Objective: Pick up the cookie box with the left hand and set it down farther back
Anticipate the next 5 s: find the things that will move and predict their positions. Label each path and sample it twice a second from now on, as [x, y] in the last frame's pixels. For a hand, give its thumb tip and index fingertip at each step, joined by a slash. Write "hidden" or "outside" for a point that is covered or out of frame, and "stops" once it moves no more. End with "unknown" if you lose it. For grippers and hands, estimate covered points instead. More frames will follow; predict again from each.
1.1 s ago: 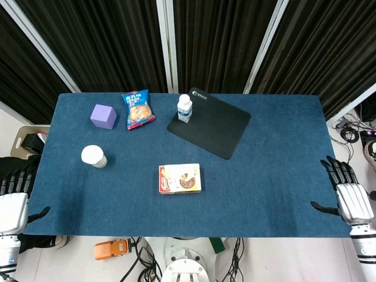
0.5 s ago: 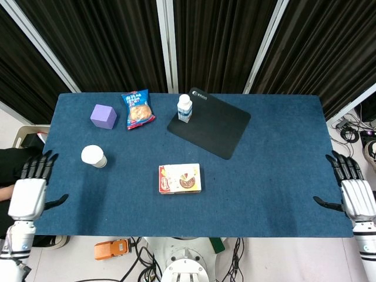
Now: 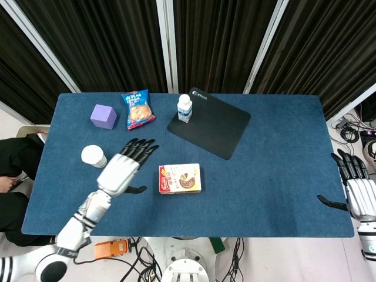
cookie box: [180, 179] [180, 179] [180, 179] [180, 178] [183, 173] [194, 158] [191, 156] [183, 158] [178, 157] [173, 158] [170, 159]
left robot hand: [146, 188]/[159, 146] [183, 200]/[199, 161] [193, 196]/[201, 158] [191, 193]/[196, 156] [194, 187]/[199, 153] [203, 170]/[199, 135] [198, 168]/[192, 134] [190, 170]/[184, 137] [180, 171]/[177, 133] [172, 172]/[175, 132] [164, 172]/[175, 133]
right robot hand: [317, 196]/[331, 153] [319, 199]/[333, 156] [318, 199]/[333, 157] [321, 200]/[335, 158] [320, 200]/[333, 158] [322, 200]/[336, 159] stops

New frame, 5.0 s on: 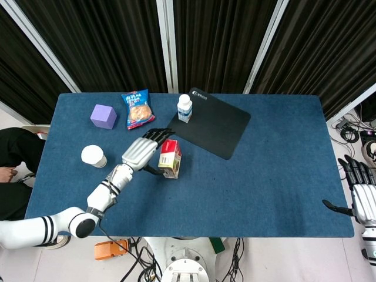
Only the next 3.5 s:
cookie box: [170, 159] [170, 159] [170, 158] [174, 156] [185, 154] [182, 156] stops
left robot hand: [164, 172]/[175, 133] [166, 173]/[180, 135] [169, 171]/[180, 136] [172, 167]/[177, 135] [180, 164]/[175, 132] [174, 168]/[173, 135] [157, 167]/[156, 129] [140, 161]/[136, 120]

